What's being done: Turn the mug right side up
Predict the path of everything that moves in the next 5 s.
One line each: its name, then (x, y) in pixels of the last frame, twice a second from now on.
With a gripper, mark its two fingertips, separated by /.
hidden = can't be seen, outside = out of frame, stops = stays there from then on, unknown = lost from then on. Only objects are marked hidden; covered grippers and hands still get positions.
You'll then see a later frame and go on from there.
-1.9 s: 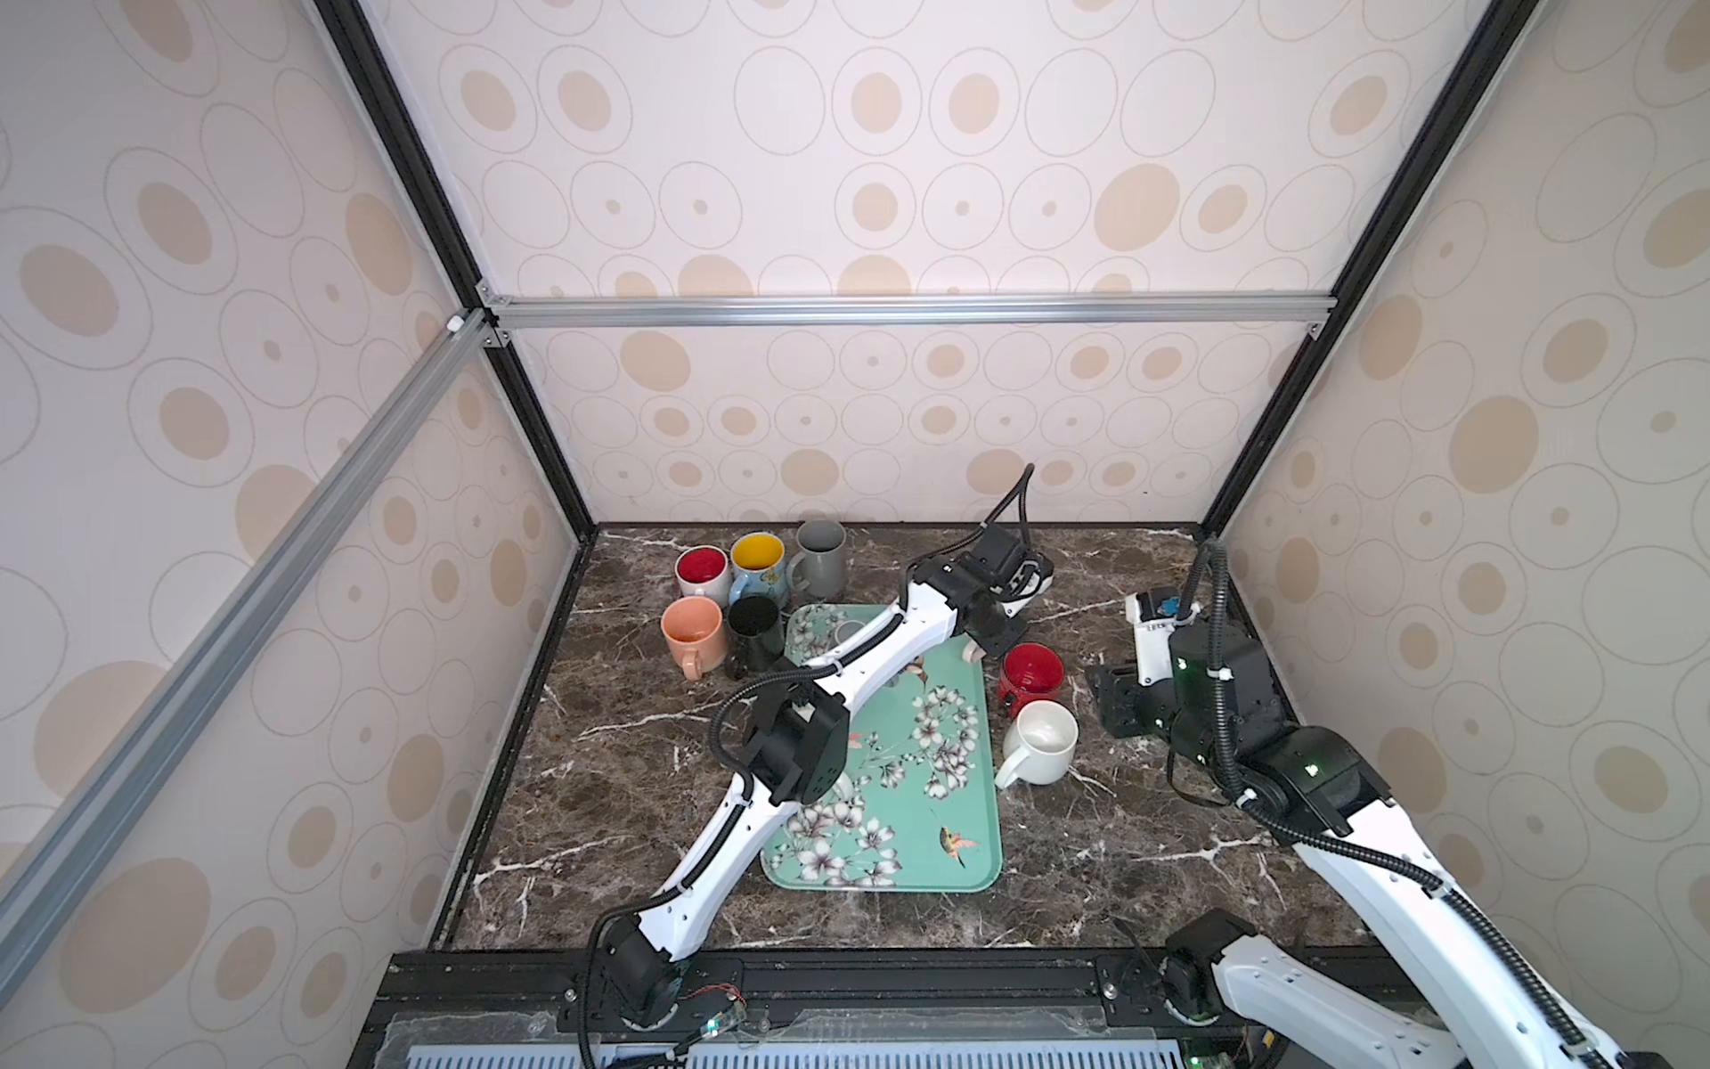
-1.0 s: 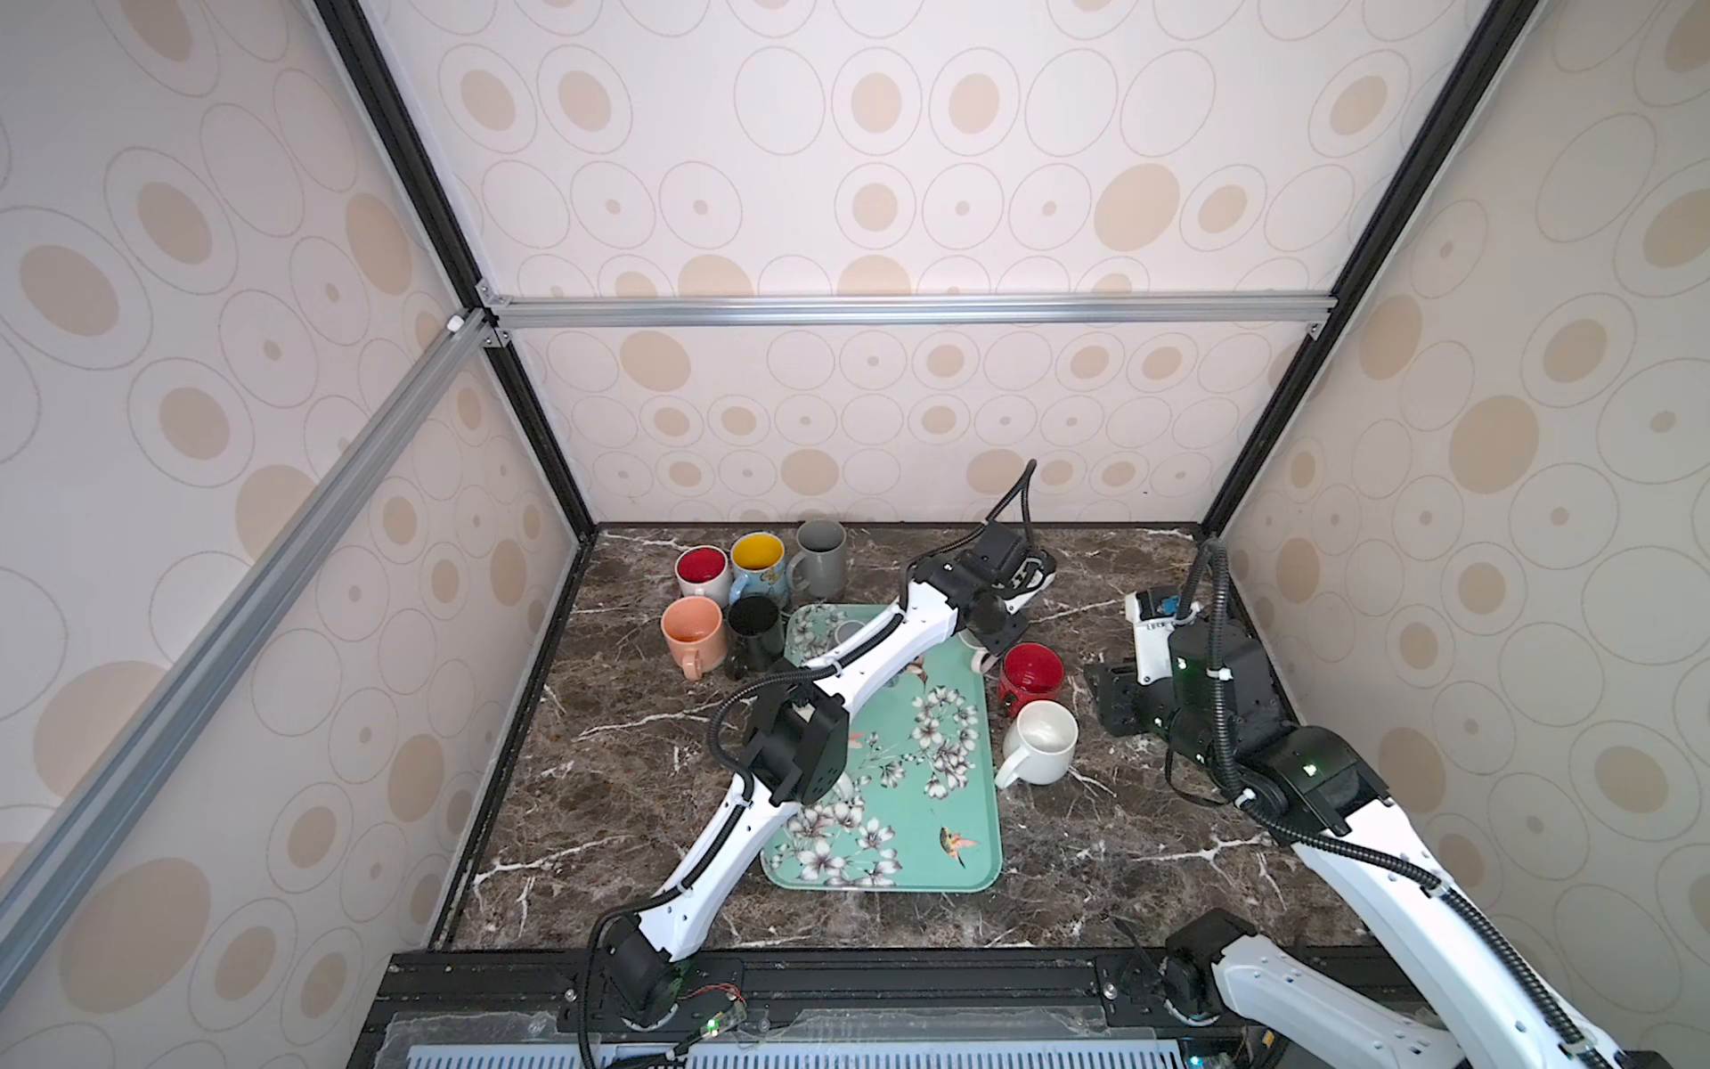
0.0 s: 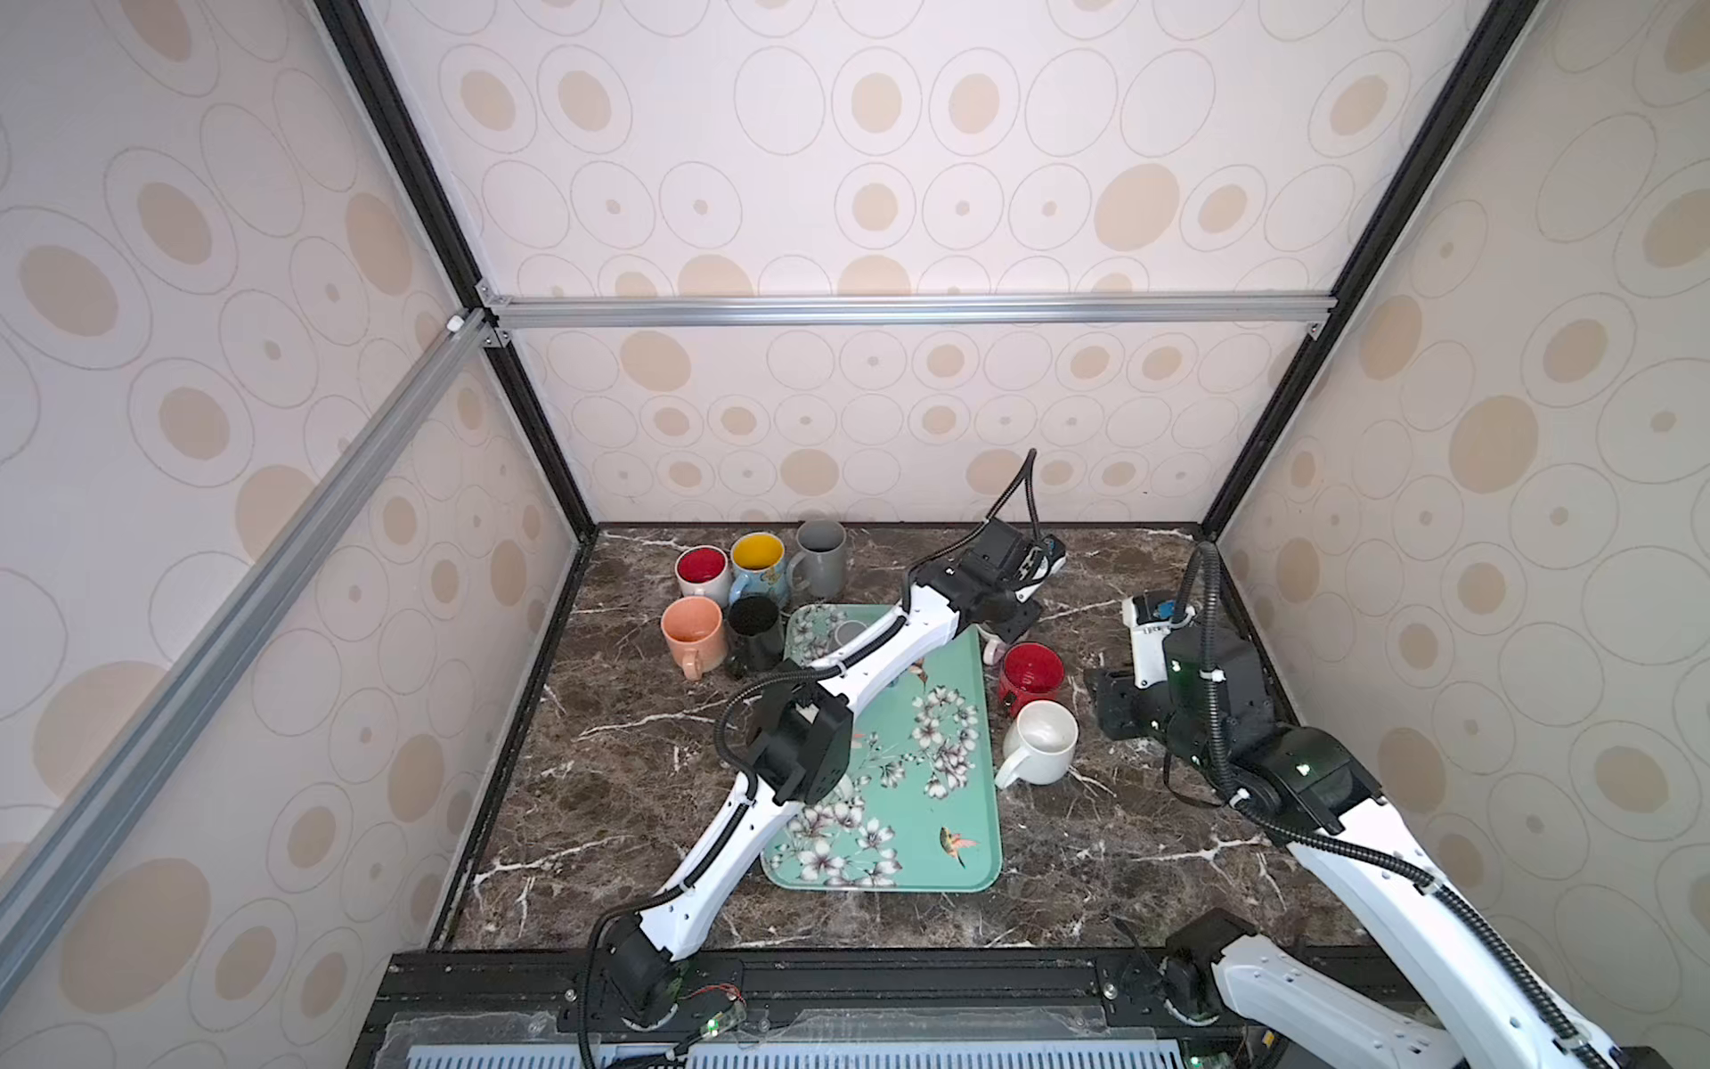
cream mug with beige base: hidden hidden hidden hidden (810, 748) (809, 748) (808, 747) (807, 746) (807, 743) (815, 735) (844, 716)
robot's left gripper: (1017, 602)/(1037, 620) (1023, 605)/(1044, 623) (1027, 600)/(1049, 619) (1033, 571)/(1059, 593) (982, 555)/(1014, 580) (782, 627)/(822, 639) (670, 677)/(721, 671) (696, 696)/(739, 683) (706, 709)/(745, 694) (716, 704)/(751, 690) (731, 691)/(762, 679)
robot's right gripper: (1087, 672)/(1123, 668) (1086, 674)/(1122, 669) (1083, 674)/(1118, 669) (1083, 678)/(1117, 675) (1069, 690)/(1101, 690) (953, 725)/(982, 717) (830, 787)/(856, 771) (823, 797)/(848, 780) (835, 783)/(848, 772) (843, 775)/(851, 768) (865, 753)/(874, 747)

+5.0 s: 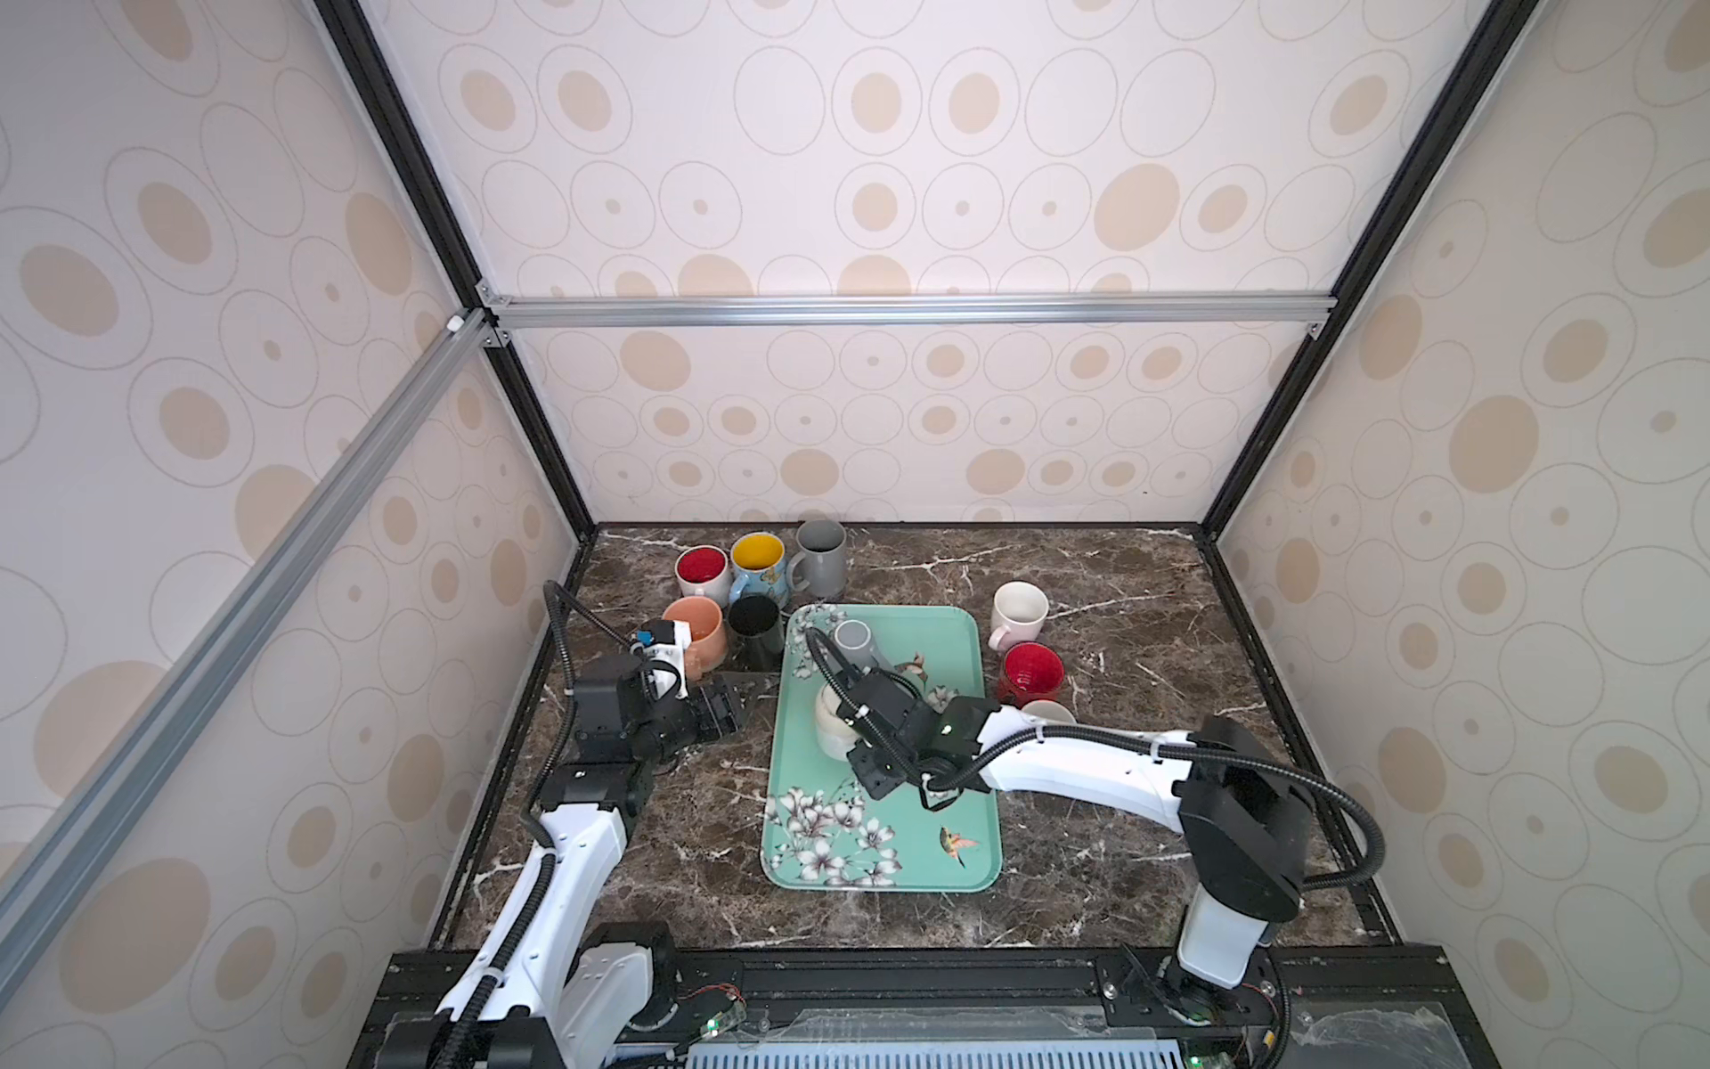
cream mug with beige base: (844, 716) (874, 655) (864, 643) (857, 636) (846, 631) (835, 633) (852, 652) (919, 694) (1000, 737) (1043, 762) (1058, 778)
robot's left gripper: (731, 691)/(762, 679) (760, 682)/(785, 676) (816, 680)/(834, 678) (825, 663)/(833, 660) (835, 652)/(834, 651) (836, 644)/(835, 644) (843, 646)/(843, 646) (918, 692)/(920, 693) (1043, 759)/(1046, 762) (1090, 785)/(1093, 789) (1088, 794)/(1091, 798)
robot's right gripper: (865, 753)/(874, 747) (884, 698)/(893, 696) (868, 688)/(876, 686) (864, 684)/(872, 683) (853, 678)/(860, 677) (850, 674)/(856, 675) (885, 674)/(906, 670) (1008, 651)/(1037, 651) (1097, 669)/(1129, 676) (1157, 694)/(1199, 704) (1165, 710)/(1211, 718)

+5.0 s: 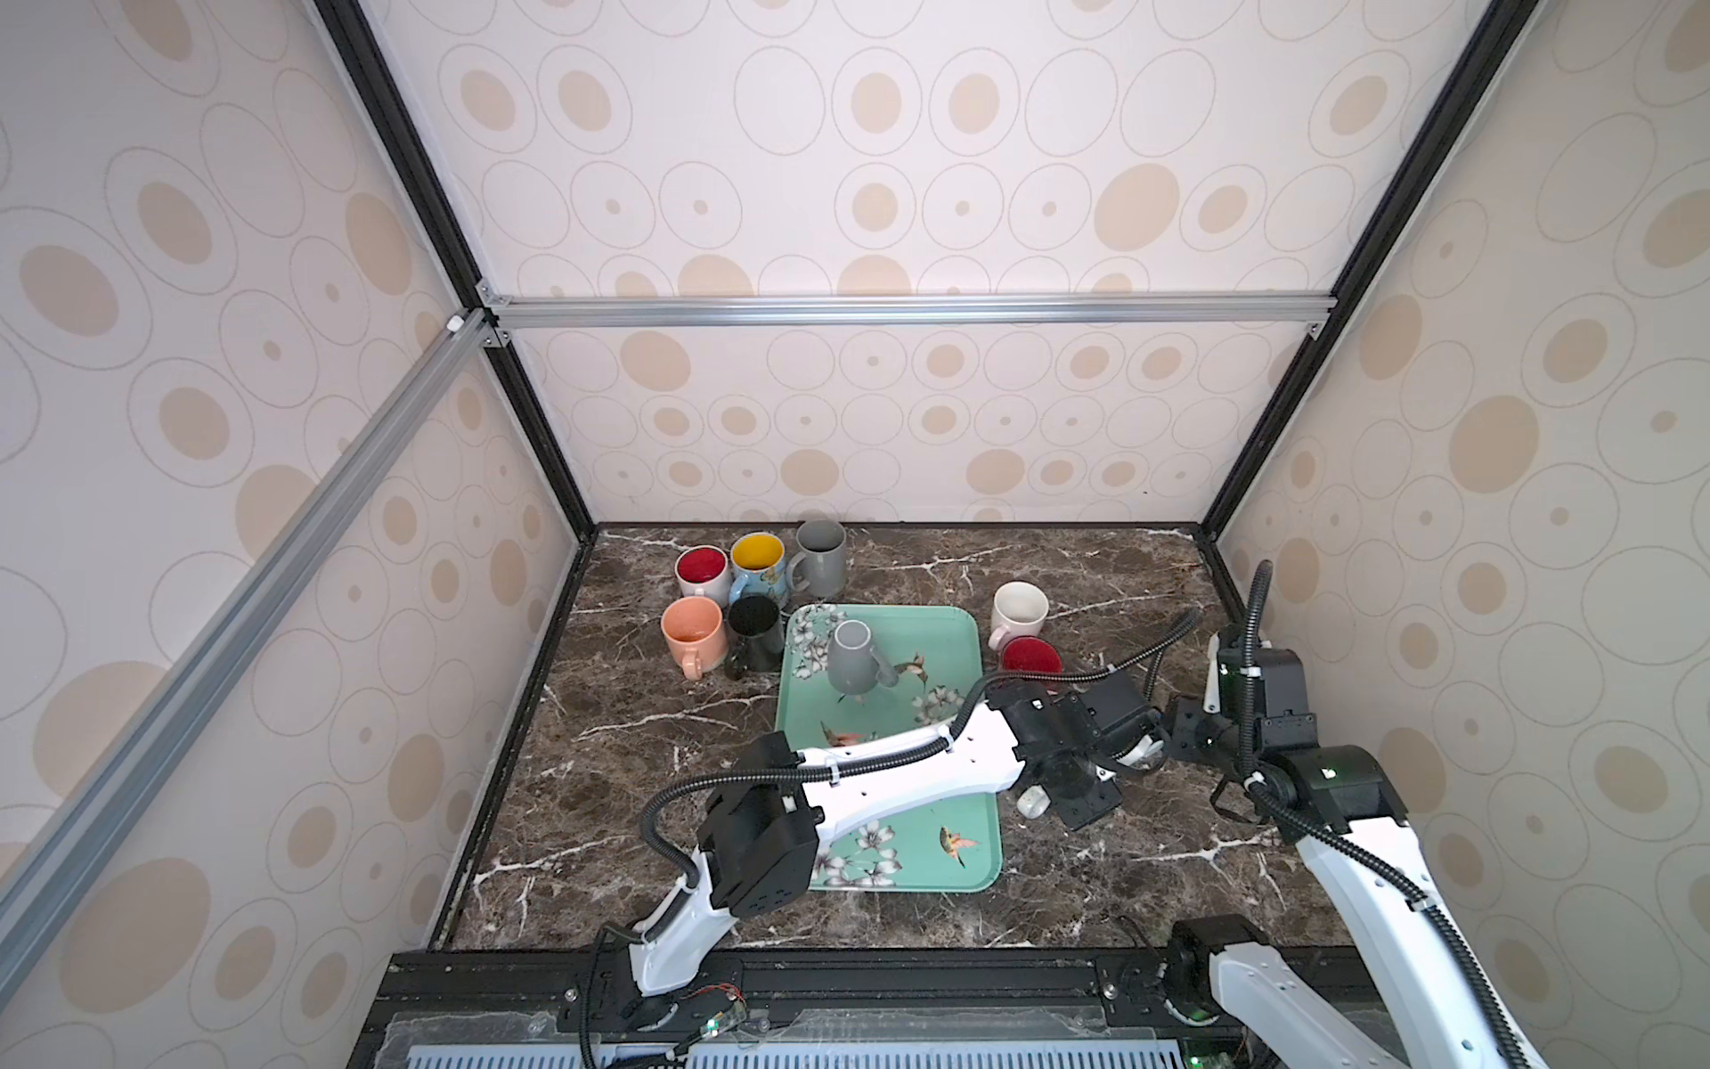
robot's left gripper: (1088, 794)/(1091, 798) (1078, 800)/(1081, 803) (1066, 812)/(1069, 816) (1066, 838)/(1068, 842) (1060, 823)/(1062, 826) (1050, 810)/(1056, 820) (1058, 788)/(1072, 813) (1050, 727)/(1070, 754) (917, 688)/(945, 713) (815, 720)/(848, 728) (810, 742)/(838, 740)
robot's right gripper: (1165, 710)/(1211, 718) (1155, 710)/(1199, 717) (1150, 689)/(1194, 694) (1141, 668)/(1185, 672) (1145, 669)/(1190, 672) (1144, 669)/(1189, 672) (1142, 669)/(1186, 671) (1136, 661)/(1175, 663) (1037, 680)/(1072, 675) (902, 684)/(933, 670) (866, 685)/(895, 666)

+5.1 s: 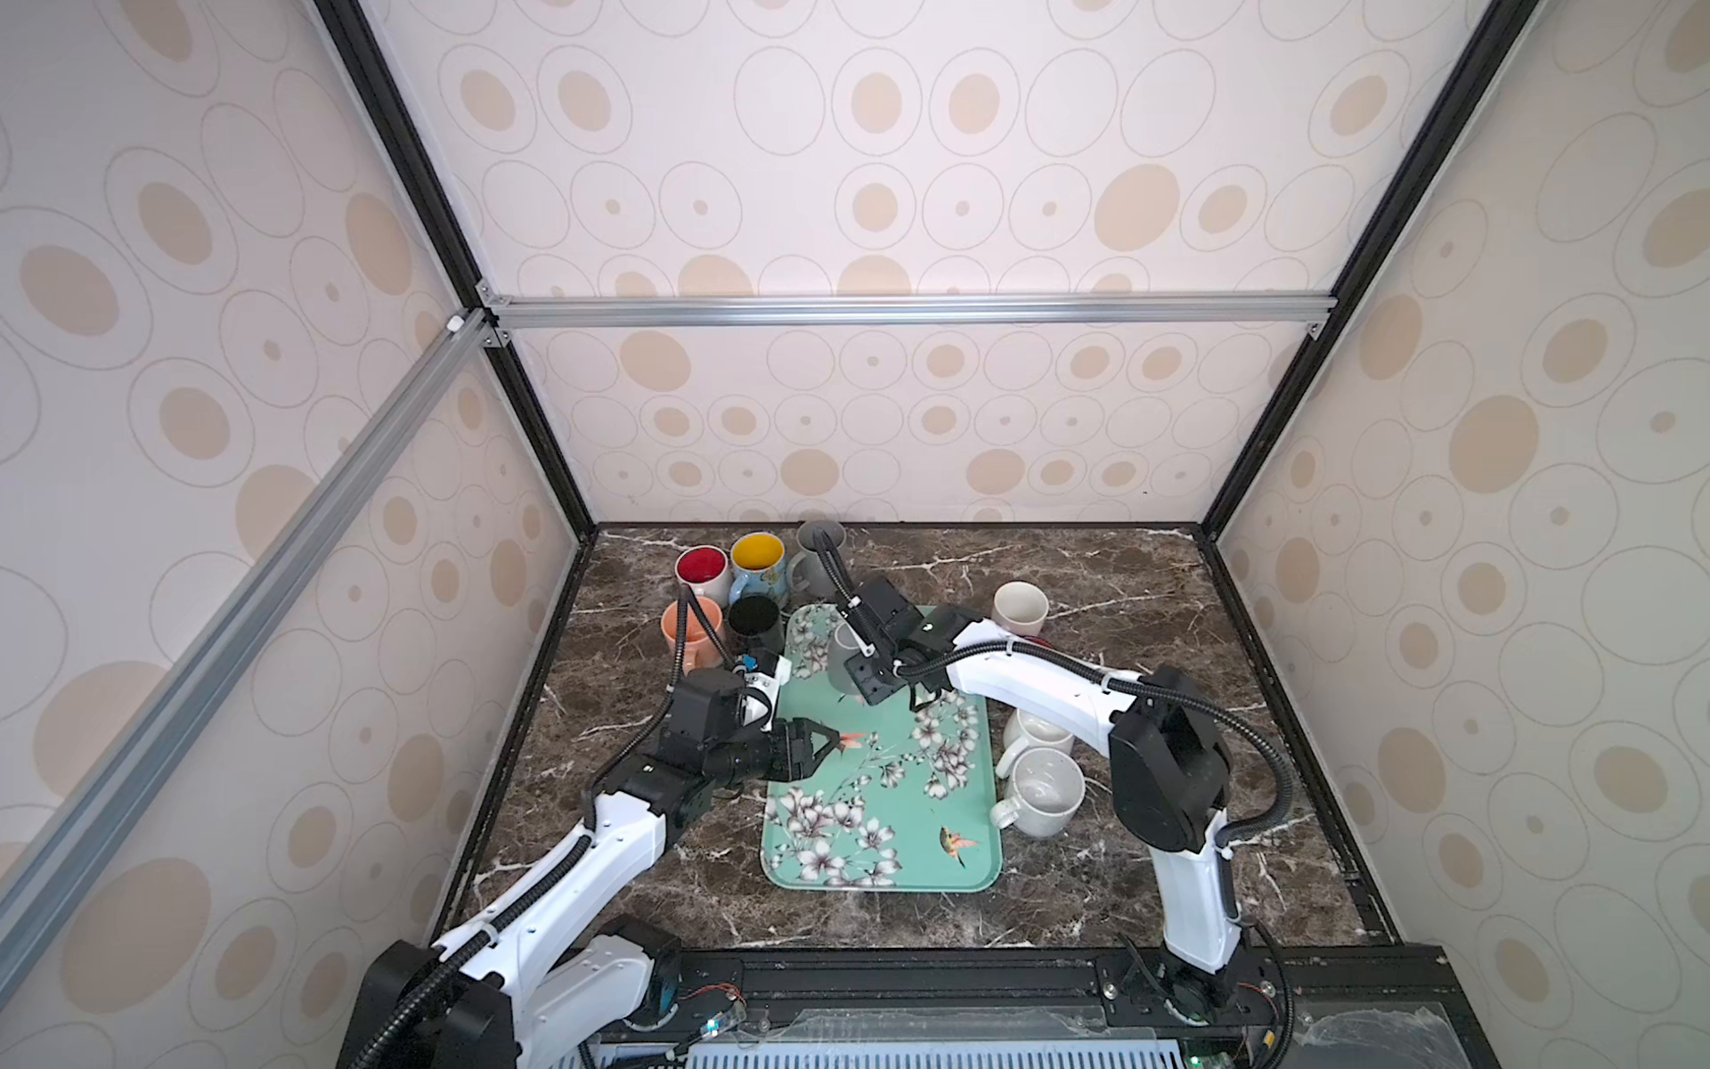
light grey mug: (855, 657) (853, 653) (850, 650) (858, 651) (869, 647) (873, 628) (872, 604) (857, 593) (835, 589) (816, 596) (790, 602)
robot's left gripper: (811, 739)/(839, 738) (809, 740)/(836, 738) (808, 741)/(835, 739) (808, 741)/(835, 739) (803, 728)/(833, 725) (789, 680)/(822, 676) (814, 640)/(836, 635) (837, 618)/(842, 618) (833, 609)/(831, 610) (834, 616)/(834, 616) (809, 609)/(812, 609)
robot's right gripper: (862, 677)/(891, 658) (871, 657)/(898, 642) (865, 669)/(879, 660) (872, 672)/(877, 668) (884, 682)/(890, 677) (895, 674)/(902, 671) (885, 641)/(892, 639) (860, 629)/(865, 628) (848, 628)/(851, 628) (839, 642)/(847, 643) (893, 637)/(912, 634)

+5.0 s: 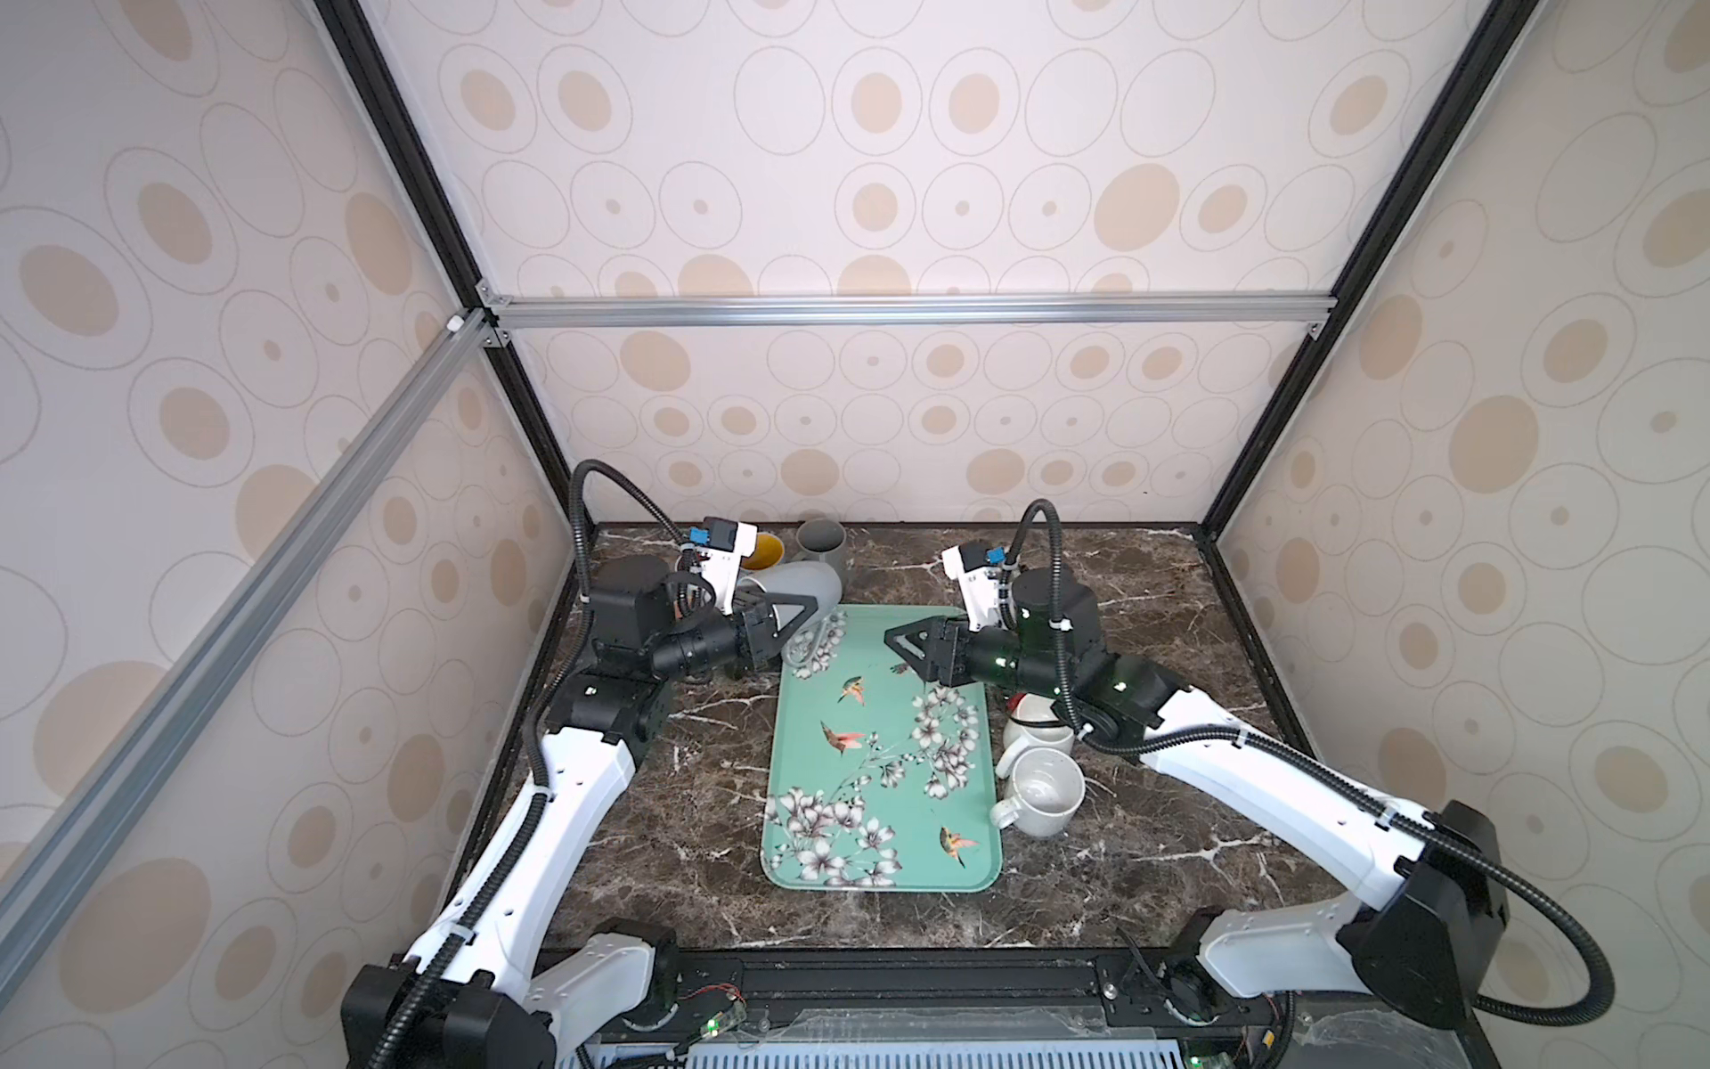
light grey mug: (796, 596) (708, 679) (713, 700) (727, 711) stops
robot's left gripper: (814, 606)/(816, 606) (745, 666)/(750, 666) (746, 699)/(750, 699) (757, 716)/(761, 716) (758, 715)/(770, 715) (754, 696)/(775, 697) (736, 648)/(769, 651) (607, 597)/(685, 596) (567, 699)/(636, 676) (581, 715)/(645, 688) (622, 702)/(688, 687)
robot's right gripper: (887, 637)/(906, 635) (947, 639)/(973, 634) (1023, 641)/(1057, 633) (1056, 659)/(1092, 650) (1064, 659)/(1100, 651) (1066, 661)/(1102, 654) (1078, 664)/(1120, 660) (1127, 676)/(1205, 688) (1145, 689)/(1219, 703) (1126, 682)/(1193, 694) (1111, 673)/(1175, 682)

